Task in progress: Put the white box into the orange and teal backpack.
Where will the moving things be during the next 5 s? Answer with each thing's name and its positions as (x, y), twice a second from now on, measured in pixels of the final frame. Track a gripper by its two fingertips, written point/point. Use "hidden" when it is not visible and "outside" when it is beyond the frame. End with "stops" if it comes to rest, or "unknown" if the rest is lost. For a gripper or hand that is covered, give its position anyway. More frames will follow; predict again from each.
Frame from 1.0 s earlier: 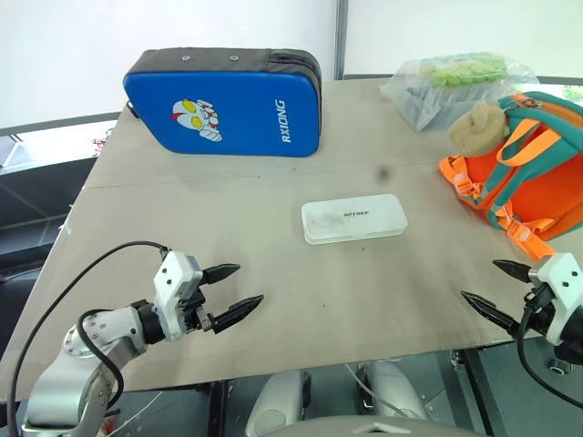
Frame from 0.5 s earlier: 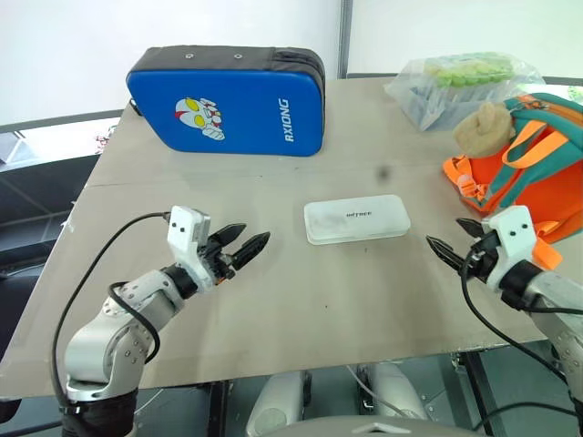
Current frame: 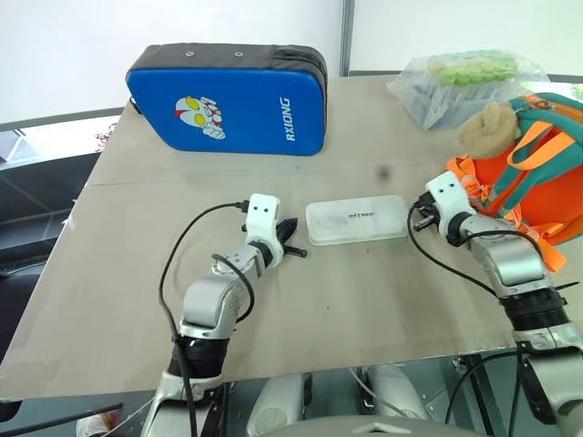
white box: (356, 219) (338, 243) (337, 255) (330, 256) (330, 252) (343, 230) (340, 208) (285, 176) (211, 156) (241, 147) (327, 159)
orange and teal backpack: (532, 169) (532, 169) (532, 169) (532, 169) (532, 169) (532, 169) (528, 163) (486, 156) (395, 165) (383, 167) (387, 172)
beige plush keychain: (480, 129) (480, 129) (480, 129) (480, 129) (480, 129) (480, 129) (476, 114) (437, 116) (355, 176) (347, 176) (353, 181)
left gripper: (276, 221)/(297, 218) (276, 240)/(290, 241) (254, 256)/(275, 261) (308, 268)/(316, 261) (313, 260)/(321, 253) (327, 239)/(334, 230) (327, 218)/(333, 210) (278, 188)/(282, 180) (209, 173)/(212, 164) (231, 166)/(239, 161) (316, 173)/(324, 174)
right gripper: (424, 204)/(411, 211) (393, 233)/(387, 239) (392, 232)/(386, 238) (387, 234)/(382, 239) (404, 229)/(390, 240) (521, 217)/(484, 222) (522, 148)/(497, 153) (470, 140)/(458, 145) (391, 178)/(385, 184) (377, 184)/(372, 189) (382, 189)/(376, 194)

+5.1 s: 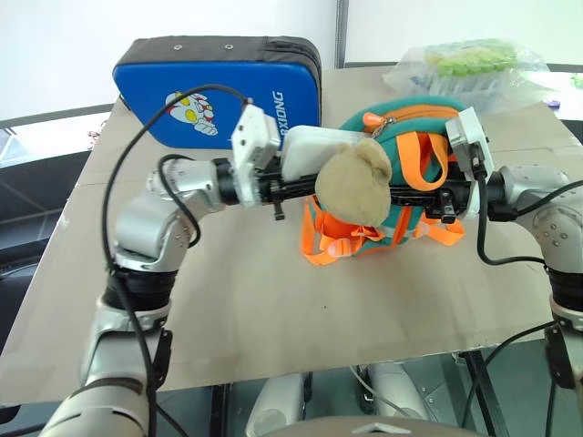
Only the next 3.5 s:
orange and teal backpack: (387, 174) (388, 185) (376, 181) (373, 177) (372, 161) (378, 154) (388, 161) (390, 168)
beige plush keychain: (353, 183) (346, 207) (353, 201) (342, 189) (270, 180) (285, 212) (289, 188) (300, 225)
left gripper: (335, 175)/(343, 178) (344, 173)/(354, 177) (296, 185)/(309, 187) (337, 212)/(348, 210) (268, 200)/(273, 197) (280, 222)/(291, 223) (269, 195)/(293, 207) (242, 229)/(266, 249)
right gripper: (383, 190)/(377, 195) (374, 207)/(368, 213) (378, 201)/(373, 207) (381, 190)/(375, 195) (394, 138)/(388, 143) (419, 130)/(409, 137) (439, 179)/(413, 194) (483, 238)/(452, 272)

